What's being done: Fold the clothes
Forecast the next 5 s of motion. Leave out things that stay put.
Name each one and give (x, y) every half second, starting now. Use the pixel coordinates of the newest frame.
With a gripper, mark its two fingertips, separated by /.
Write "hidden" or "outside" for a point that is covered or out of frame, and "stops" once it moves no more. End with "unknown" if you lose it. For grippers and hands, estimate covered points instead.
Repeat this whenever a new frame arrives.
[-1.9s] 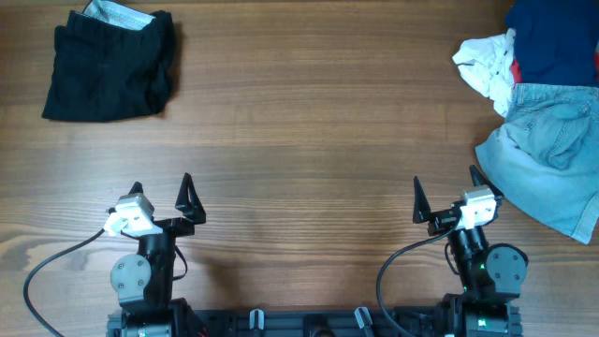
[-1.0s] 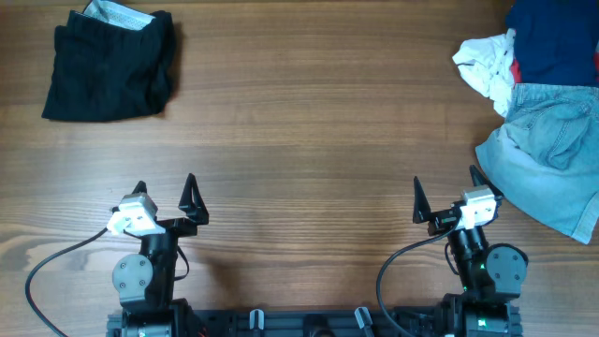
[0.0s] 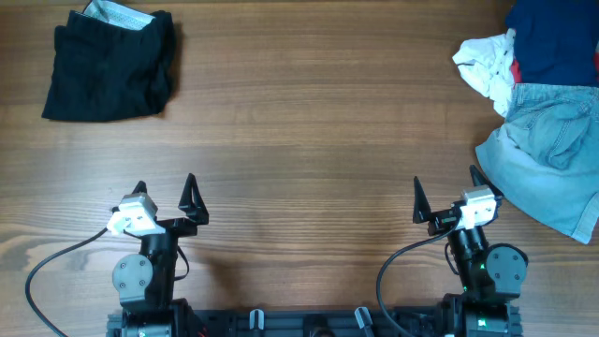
light blue denim shorts: (550, 157) (550, 157) (550, 157) (550, 157) (550, 157) (550, 157) (550, 157) (550, 156) (466, 144) (326, 125) (334, 135)
robot's left gripper: (143, 182)/(190, 176) (153, 178)/(199, 176) (150, 148)/(197, 143) (152, 111)/(197, 99) (158, 114)/(201, 101) (160, 114)/(202, 101) (175, 112)/(217, 101) stops
robot's right gripper: (418, 178)/(469, 167) (420, 175)/(473, 164) (430, 135)/(486, 121) (420, 53)/(466, 42) (426, 61)/(467, 60) (548, 87)/(591, 110) (558, 114)/(593, 136) (553, 134)/(554, 134) (517, 57)/(517, 57) (341, 97)/(342, 97) (362, 104)/(392, 103)

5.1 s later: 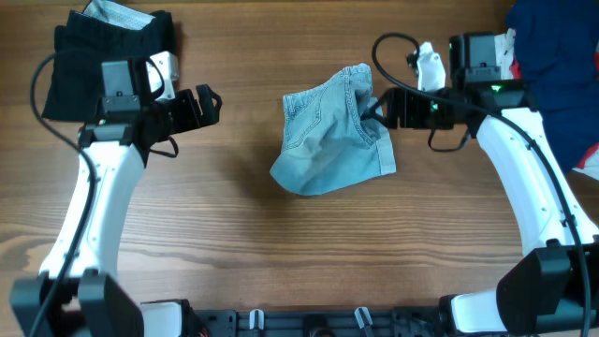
light blue denim shorts: (335, 137) (352, 132) (368, 128) (378, 125) (378, 125) (378, 125) (378, 127) (372, 127) (353, 121) (321, 104) (309, 97)
robot's left gripper: (177, 110)/(219, 100) (182, 119)/(221, 108) (182, 117)/(222, 107) (213, 102)/(253, 99) (279, 98)/(315, 106) (307, 102)/(337, 124) (302, 106)/(326, 125) (317, 119)/(318, 120) (274, 59)/(275, 59) (256, 44)/(258, 45) (254, 44)/(256, 44)
robot's right gripper: (372, 113)/(401, 114) (352, 140)/(373, 134) (388, 103)/(389, 103) (409, 123)/(438, 128) (407, 122)/(438, 129) (406, 122)/(437, 129) (406, 124)/(437, 131) (405, 126)/(436, 133) (401, 134)/(431, 141) (379, 141)/(402, 143) (342, 160)/(365, 158)

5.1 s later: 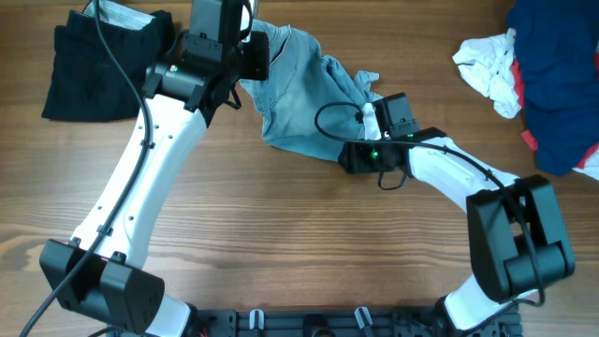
light blue denim shorts: (309, 97) (301, 93) (289, 73) (295, 88) (322, 138) (300, 126) (301, 120) (299, 112) (299, 111) (294, 108) (294, 108)
robot's left gripper: (254, 45)/(256, 45) (240, 45)/(242, 45) (171, 19)/(173, 19) (176, 37)/(179, 37) (164, 95)/(167, 95) (229, 47)/(231, 47) (240, 46)/(242, 46) outside (201, 41)/(246, 38) (151, 45)/(203, 32) (141, 50)/(191, 36)
robot's right gripper: (341, 160)/(363, 158) (356, 155)/(357, 155) (483, 34)/(484, 34) (532, 42)/(533, 42) (597, 106)/outside (484, 56)/(485, 56) (429, 65)/(430, 65) (401, 43)/(412, 44) (400, 44)/(414, 46) (330, 64)/(352, 50) (316, 85)/(329, 63)

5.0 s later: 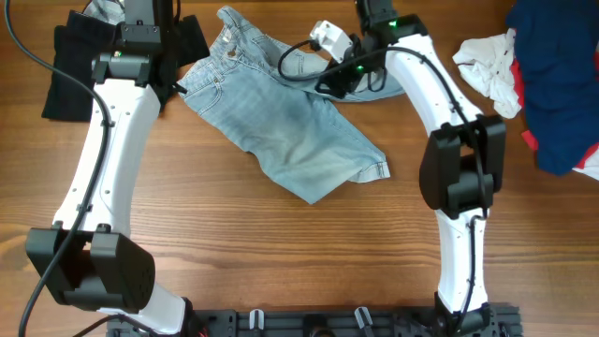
light blue denim shorts: (294, 108) (296, 102) (304, 86) (303, 87) (303, 88) (309, 89) (334, 89) (343, 91) (343, 91) (340, 92) (337, 93)
robot's left gripper: (141, 50)/(191, 36) (141, 50)/(191, 35) (144, 50)/(194, 35) (145, 56)/(195, 43) (128, 63)/(177, 47) (125, 68)/(173, 51) (127, 68)/(175, 52) (185, 92)/(229, 89) (232, 107)/(265, 117) (230, 108)/(254, 116) (235, 120)/(235, 120)
robot's right gripper: (316, 85)/(329, 63) (319, 53)/(319, 53) (348, 9)/(360, 2) (357, 30)/(396, 27) (344, 126)/(382, 127) (368, 169)/(369, 169) (436, 131)/(445, 134) (410, 104)/(433, 110) (402, 100)/(424, 105) stops

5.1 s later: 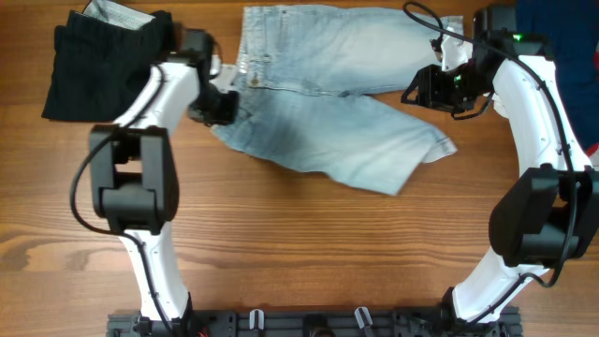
light blue denim shorts: (336, 94) (304, 99) (304, 99) (303, 95) (300, 89) (298, 86) stops
robot's left gripper: (225, 119)/(225, 119) (192, 113)/(193, 113) stops
robot's right gripper: (403, 100)/(422, 104) (364, 158)/(382, 162) (351, 174)/(370, 178) (366, 183)/(366, 183) (348, 141)/(348, 141) (297, 147)/(298, 146) (261, 147)/(289, 119) (295, 106)/(328, 91) (289, 124)/(293, 124) (277, 128)/(277, 128) (309, 108)/(309, 108)

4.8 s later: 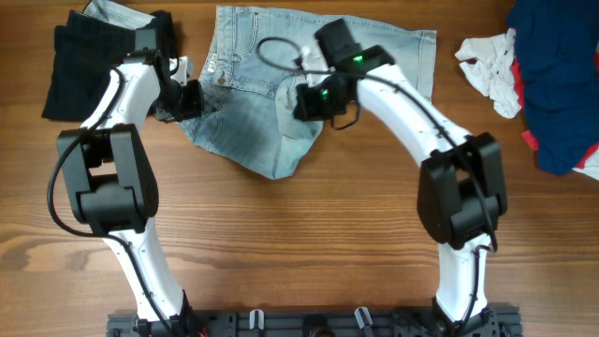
light blue denim shorts: (296, 84) (296, 84) (296, 84) (296, 84) (296, 84) (296, 84) (296, 84) (297, 80) (311, 82) (323, 93) (327, 100)
robot's right gripper: (297, 114)/(297, 114) (301, 124)/(301, 124) (282, 149)/(282, 149) (280, 143)/(283, 140) (305, 88)/(326, 82) (273, 125)/(293, 131) (274, 128)/(285, 133) (303, 121)/(303, 121) (392, 140)/(393, 140) (393, 183)/(398, 185) (415, 142)/(419, 143)

